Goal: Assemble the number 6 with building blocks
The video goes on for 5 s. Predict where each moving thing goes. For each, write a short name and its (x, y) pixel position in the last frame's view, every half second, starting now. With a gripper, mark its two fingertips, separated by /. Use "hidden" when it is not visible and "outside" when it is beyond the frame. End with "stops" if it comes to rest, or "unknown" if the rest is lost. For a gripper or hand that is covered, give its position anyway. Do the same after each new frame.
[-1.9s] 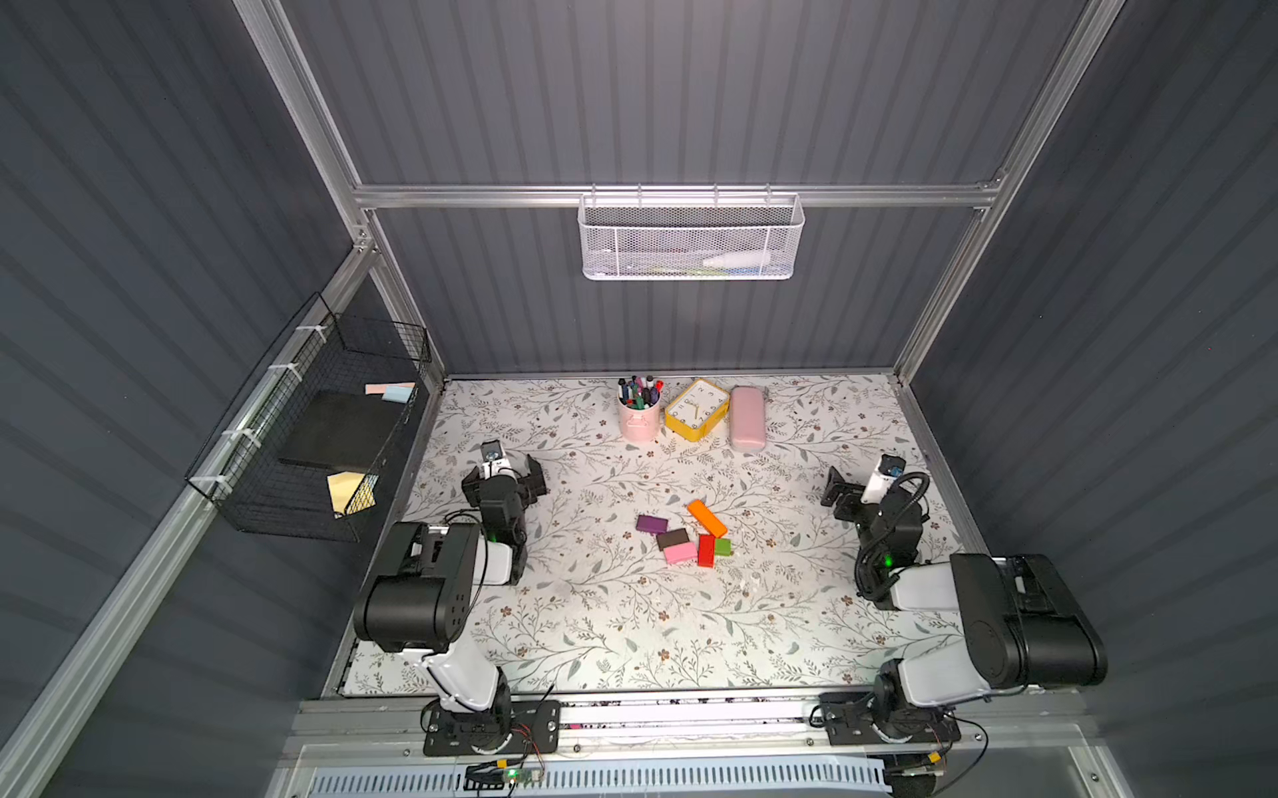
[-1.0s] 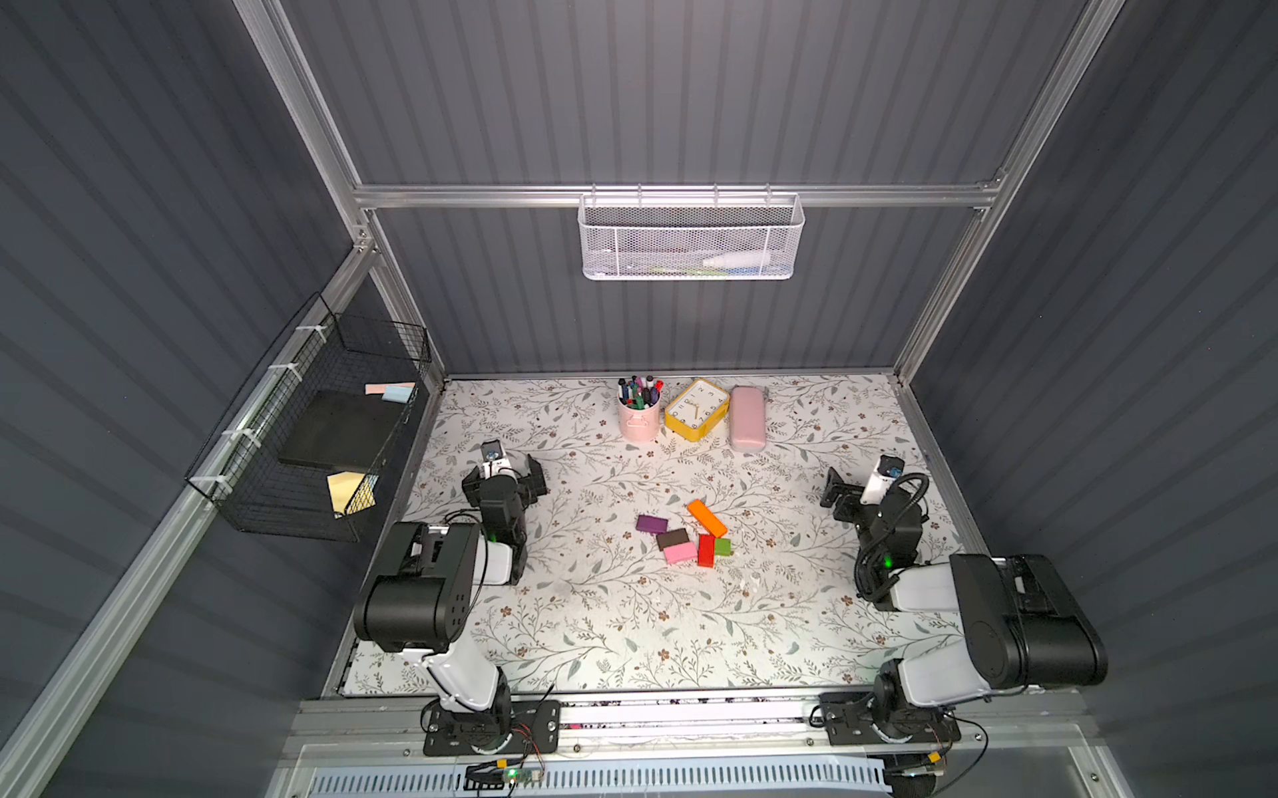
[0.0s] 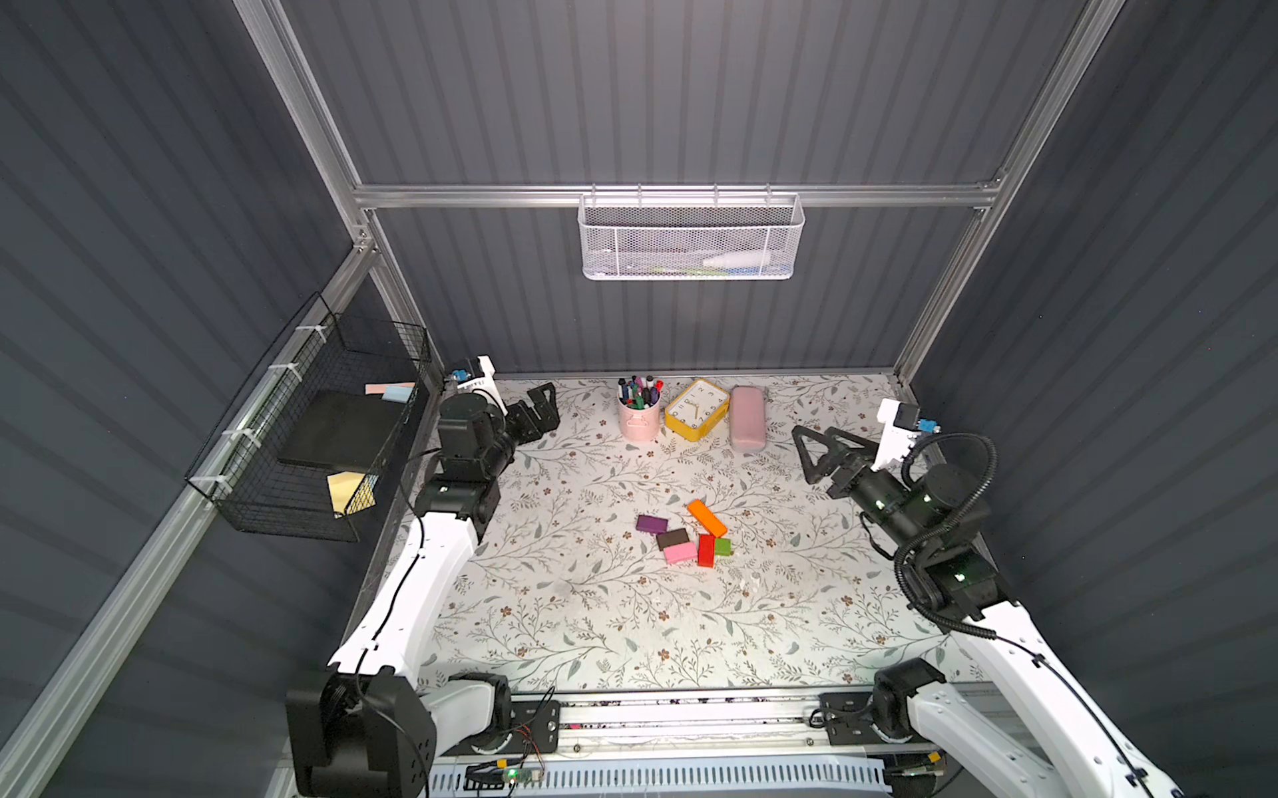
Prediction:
robot's left gripper: (508, 402)/(553, 387) (539, 425)/(580, 408) (595, 488)/(642, 477) (615, 512)/(657, 509) (620, 510)/(662, 511) (633, 517)/(674, 520) (634, 520)/(672, 524) (635, 524)/(667, 528) (644, 517)/(671, 520) (658, 504)/(684, 505) (652, 499)/(679, 498)
robot's right gripper: (796, 429)/(826, 430) (757, 445)/(788, 455) (739, 458)/(785, 469) (752, 461)/(799, 475) (770, 465)/(814, 485) (774, 468)/(819, 489) stops

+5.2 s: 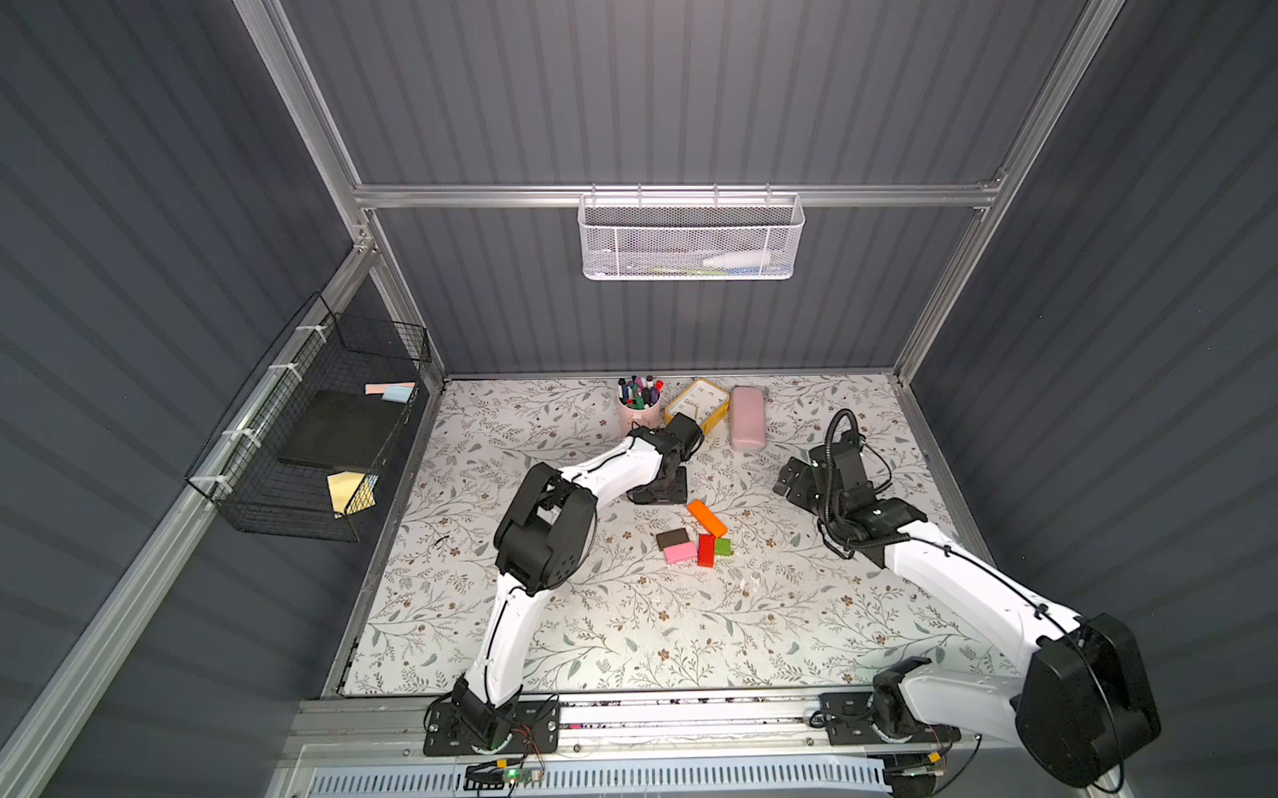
robot's left gripper: (649, 498)/(675, 497) (644, 498)/(676, 497) (636, 485)/(673, 483) (626, 520)/(665, 512) (668, 541)/(706, 532) (664, 545)/(702, 535) (644, 546)/(681, 534) (643, 543)/(680, 531) (656, 534)/(693, 523) stops
robot's right gripper: (783, 471)/(826, 493) (781, 471)/(824, 494) (780, 471)/(824, 494) (782, 473)/(826, 495) (789, 470)/(833, 494) (766, 481)/(805, 500) stops

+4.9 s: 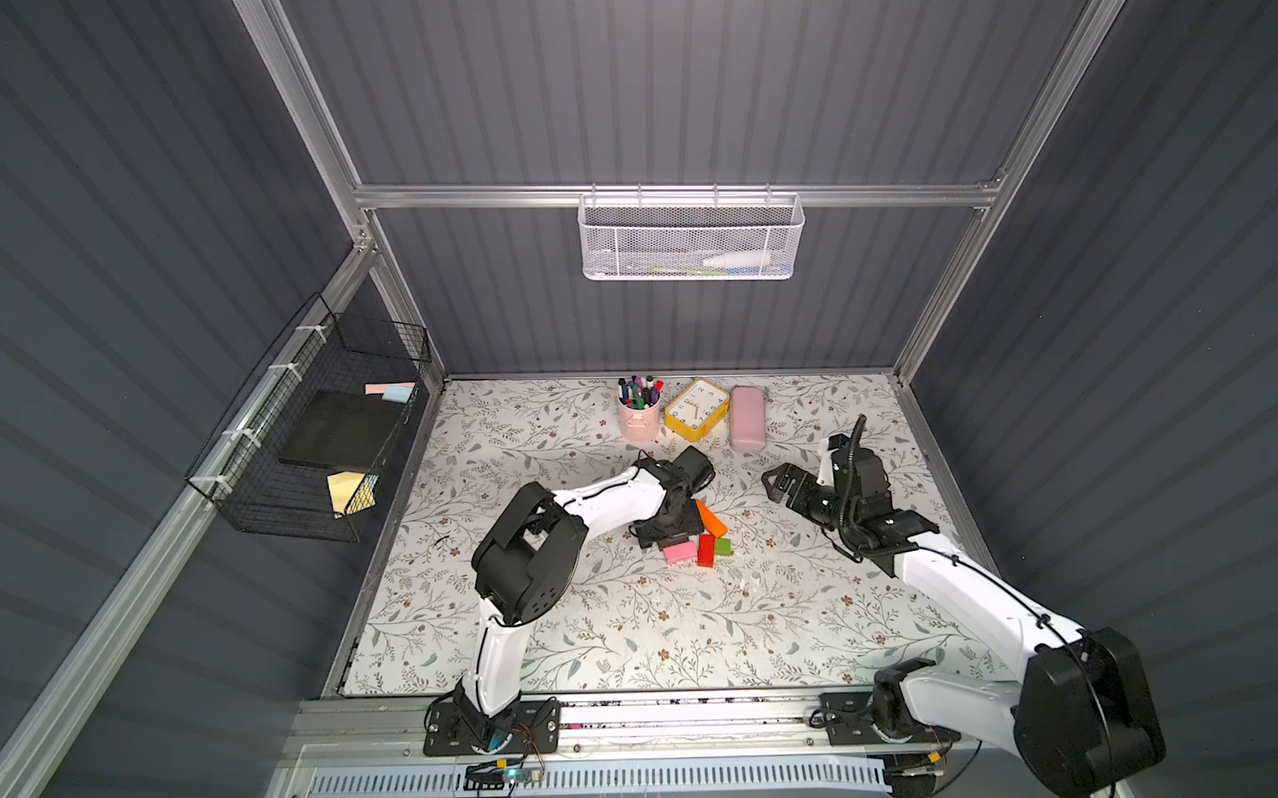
robot's left gripper: (655, 540)/(691, 530) (656, 540)/(690, 531) (658, 540)/(688, 532) (656, 541)/(685, 533) (629, 520)/(658, 509) (615, 509)/(637, 490) (624, 511)/(639, 487) stops

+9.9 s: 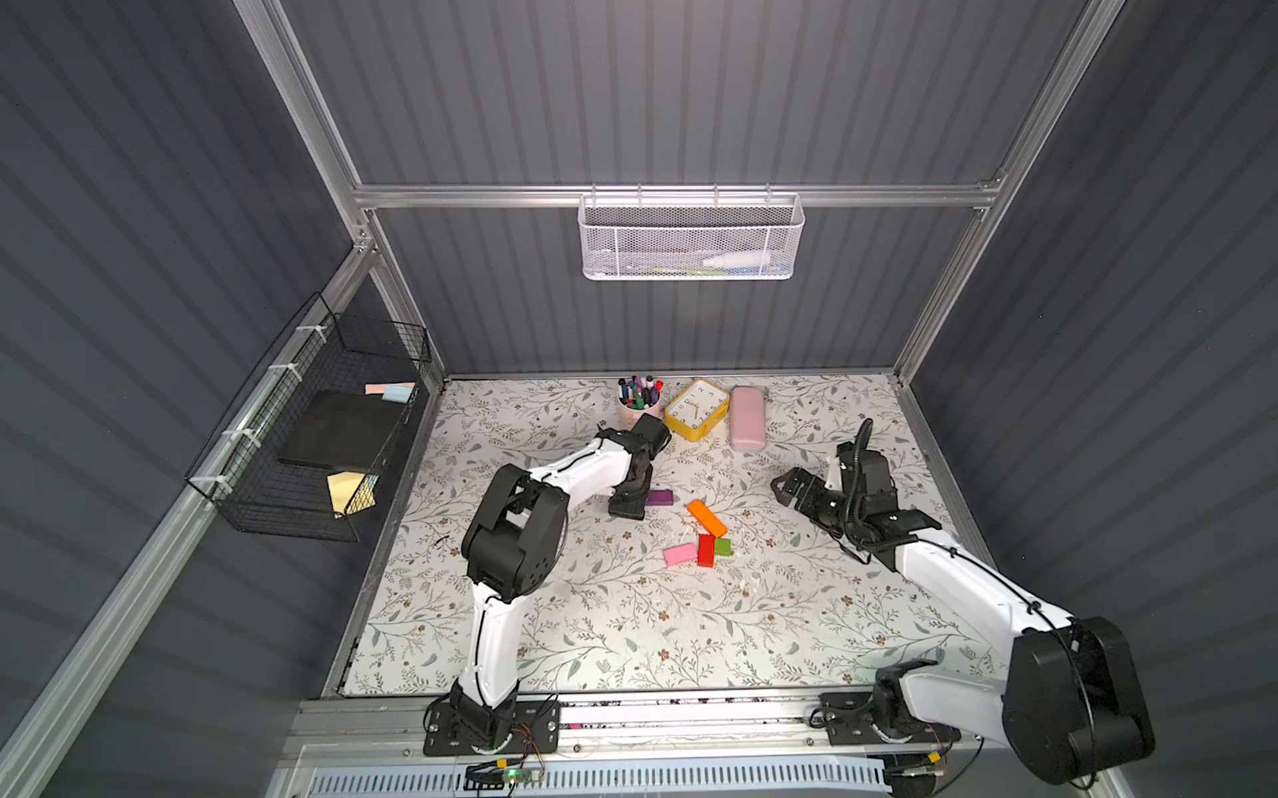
robot's left gripper: (632, 516)/(637, 488) (631, 516)/(638, 482) (621, 522)/(629, 483) (561, 530)/(575, 487) (531, 513)/(567, 473) (549, 510)/(589, 478) (554, 510)/(594, 479) (554, 510)/(594, 479) (525, 521)/(560, 484) stops
robot's right gripper: (773, 484)/(808, 507) (773, 484)/(807, 507) (771, 485)/(805, 507) (716, 486)/(756, 495) (697, 506)/(740, 511) (692, 509)/(734, 512) (671, 537)/(712, 532) (659, 549)/(697, 541) stops

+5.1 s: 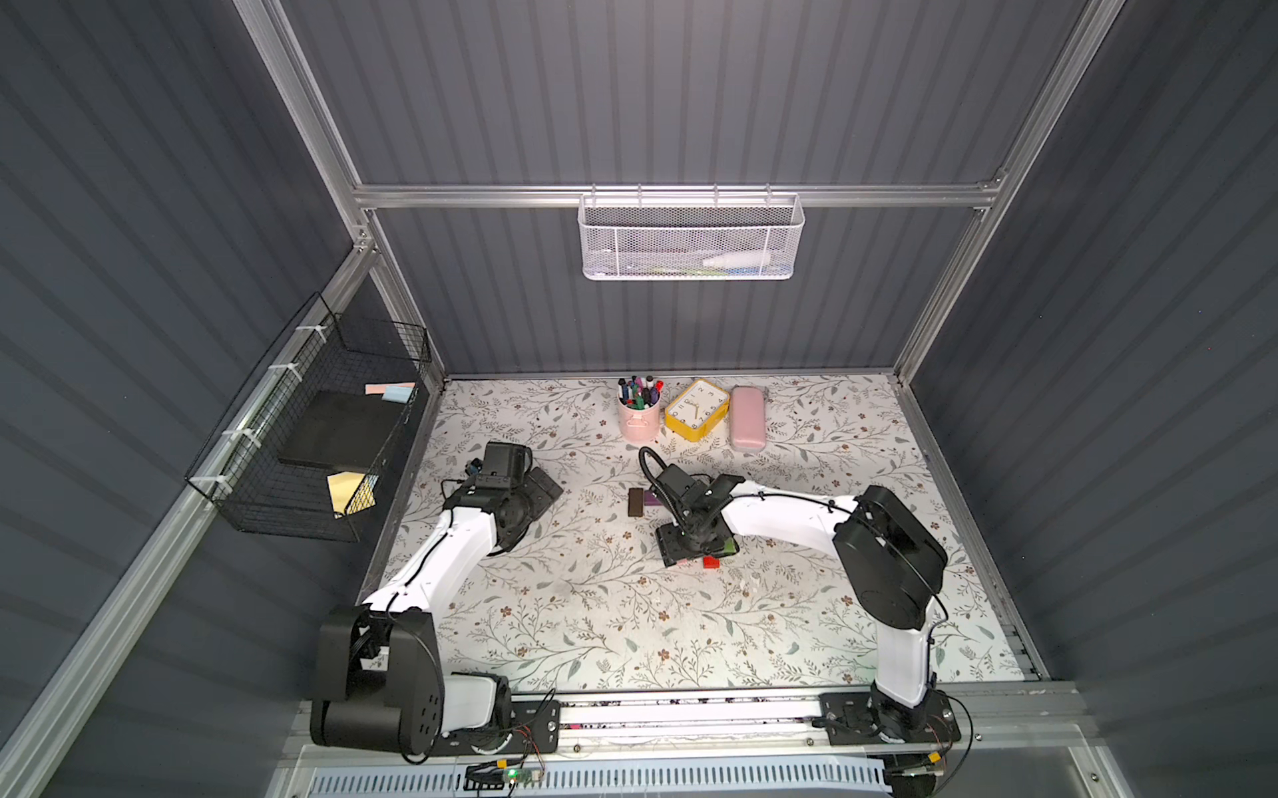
robot's right gripper: (663, 557)/(694, 549) (664, 559)/(692, 551) (662, 557)/(688, 543) (647, 541)/(669, 520) (627, 537)/(645, 512) (629, 541)/(643, 513) (632, 552)/(643, 525) (628, 554)/(640, 526) (627, 550)/(638, 522) (626, 548)/(639, 519) (628, 542)/(644, 510)

